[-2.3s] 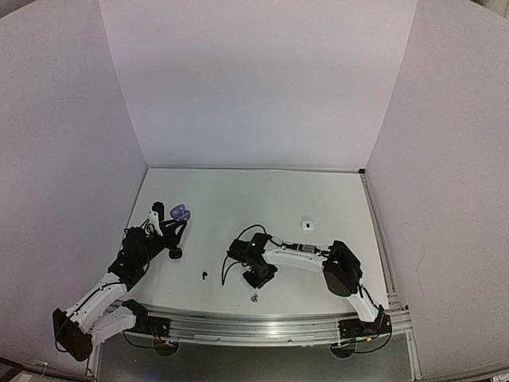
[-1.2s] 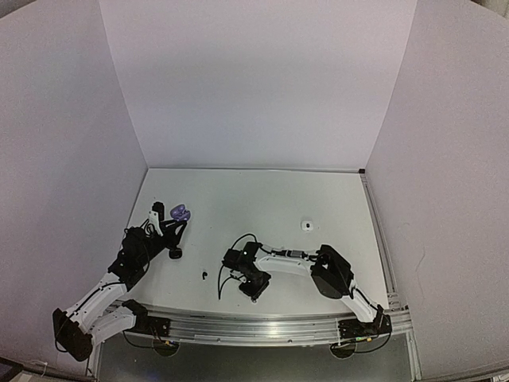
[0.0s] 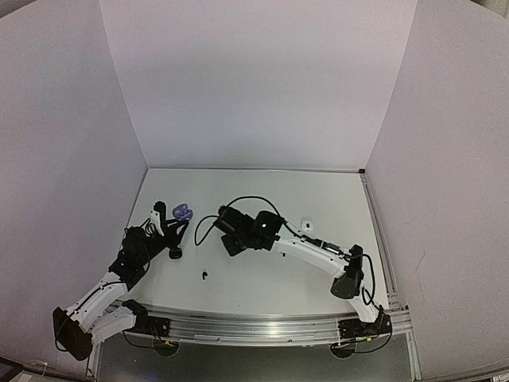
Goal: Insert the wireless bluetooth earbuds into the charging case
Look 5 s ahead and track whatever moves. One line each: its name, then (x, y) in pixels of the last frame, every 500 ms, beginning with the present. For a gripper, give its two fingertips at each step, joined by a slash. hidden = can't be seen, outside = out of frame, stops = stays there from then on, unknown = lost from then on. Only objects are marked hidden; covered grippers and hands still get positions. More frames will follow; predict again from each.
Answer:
purple charging case: (183, 213) (191, 210) (192, 211) (192, 211) (192, 213) (193, 214) (194, 216) stops
purple earbud: hidden (197, 206) hidden hidden hidden hidden hidden hidden hidden hidden (193, 221)
left gripper: (178, 219)/(189, 221) (186, 217)/(197, 221) (186, 216)/(197, 221) (186, 216)/(197, 221) (187, 217)/(198, 222) (188, 218)/(199, 224) (189, 220)/(199, 225) stops
right gripper: (230, 255)/(232, 255) (199, 210)/(200, 206) (192, 210)/(194, 206) (188, 213)/(190, 209) (189, 215)/(190, 211) (190, 217)/(191, 213) (190, 219)/(192, 215) (192, 220)/(193, 216) (193, 220)/(194, 216) stops

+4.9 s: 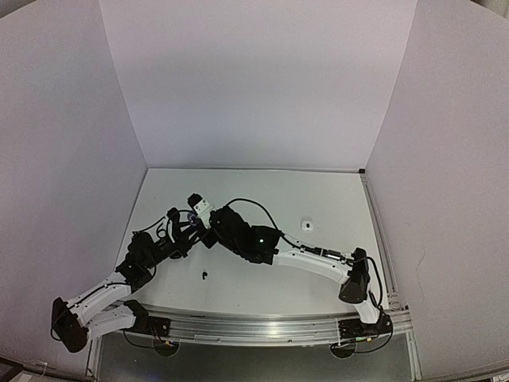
purple charging case: (196, 218) (196, 218) (206, 229) (212, 237) (214, 239) (214, 236) (214, 234) (213, 233) (215, 232) (238, 232) (279, 224)
purple earbud: (193, 220) (194, 221) (203, 232) (208, 240) hidden hidden hidden hidden hidden hidden hidden
left gripper: (191, 222)/(201, 228) (191, 222)/(202, 228) (199, 231)/(209, 240) (205, 237)/(213, 247) (207, 238)/(215, 249) (206, 235)/(215, 244) (206, 232)/(215, 243) (205, 229)/(215, 242) (205, 225)/(214, 241) (200, 221)/(209, 237) (195, 222)/(209, 234)
right gripper: (195, 221)/(196, 217) (198, 222)/(200, 218) (208, 214)/(208, 210) (205, 226)/(205, 222) (208, 235)/(208, 232) (215, 237)/(215, 233) (217, 238)/(218, 233) (217, 237)/(218, 233) (219, 237)/(220, 232) (241, 236)/(242, 232) (280, 226)/(281, 222)

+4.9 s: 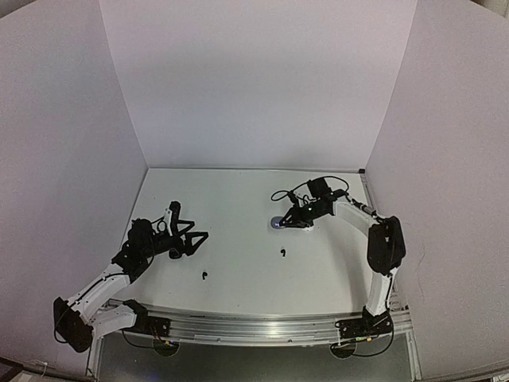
black charging case: (176, 253) (176, 253) (176, 253) (176, 253) (176, 253) (176, 253) (176, 253) (176, 253) (177, 253) (178, 250) (189, 238)
left gripper: (195, 223)/(208, 235) (198, 217)/(213, 227) (200, 214)/(215, 224) (200, 214)/(215, 224) (200, 214)/(215, 224) (189, 216)/(206, 227) (165, 240)/(180, 247) (166, 251)/(185, 253) (169, 255)/(186, 255) (172, 252)/(185, 252) (185, 236)/(194, 241)
right gripper: (280, 225)/(281, 221) (282, 231)/(282, 227) (285, 233)/(283, 229) (291, 233)/(284, 229) (293, 231)/(283, 225) (299, 215)/(283, 212) (275, 228)/(262, 229) (268, 240)/(258, 238) (265, 244)/(257, 242) (263, 241)/(255, 237) (229, 239)/(224, 235)

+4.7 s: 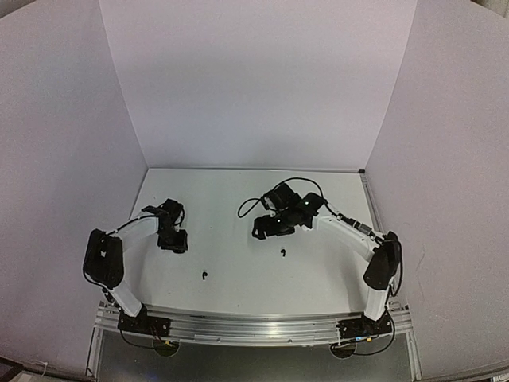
black charging case: (179, 248) (195, 232) (199, 234) (200, 235) (202, 233) (203, 232) (205, 233) (223, 240) (221, 248) stops
left gripper: (173, 250)/(186, 250) (192, 228)/(199, 236) (197, 228)/(203, 238) (198, 228)/(205, 239) (199, 228)/(206, 239) (199, 225)/(206, 240) (199, 223)/(212, 250) (210, 246)/(214, 272) (218, 255)/(217, 275) (220, 251)/(222, 269) (221, 250)/(224, 265)
right gripper: (262, 239)/(253, 235) (207, 240)/(205, 236) (203, 240)/(201, 237) (209, 229)/(208, 225) (200, 228)/(199, 223) (199, 232)/(197, 226) (204, 238)/(203, 231) (223, 242)/(222, 235) (220, 252)/(218, 245) stops

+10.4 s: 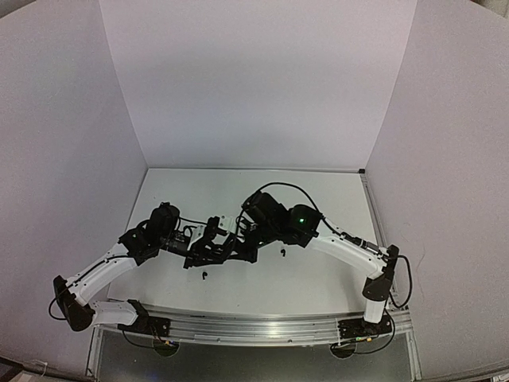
right gripper: (220, 256)/(218, 246) (219, 257)/(217, 245) (219, 257)/(218, 246) (217, 256)/(217, 247) (220, 249)/(220, 242) (226, 235)/(225, 231) (222, 245)/(222, 241) (216, 255)/(215, 249) (216, 256)/(213, 249) (219, 251)/(218, 246) (222, 247)/(222, 244)

